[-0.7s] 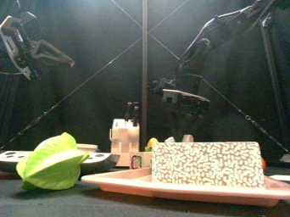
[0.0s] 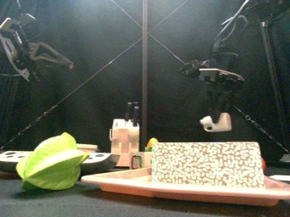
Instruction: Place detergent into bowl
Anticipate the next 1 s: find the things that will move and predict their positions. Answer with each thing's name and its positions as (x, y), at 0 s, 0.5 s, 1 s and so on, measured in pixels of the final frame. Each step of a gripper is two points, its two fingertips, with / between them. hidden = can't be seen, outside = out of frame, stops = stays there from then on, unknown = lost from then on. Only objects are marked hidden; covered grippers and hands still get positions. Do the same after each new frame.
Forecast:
white detergent bottle: (217, 124) (226, 138) hidden
left gripper: (72, 66)/(70, 65) (71, 55)/(69, 54) (67, 52)/(65, 51)
right gripper: (215, 122)/(217, 121) (223, 138)/(226, 136) (226, 142)/(230, 140)

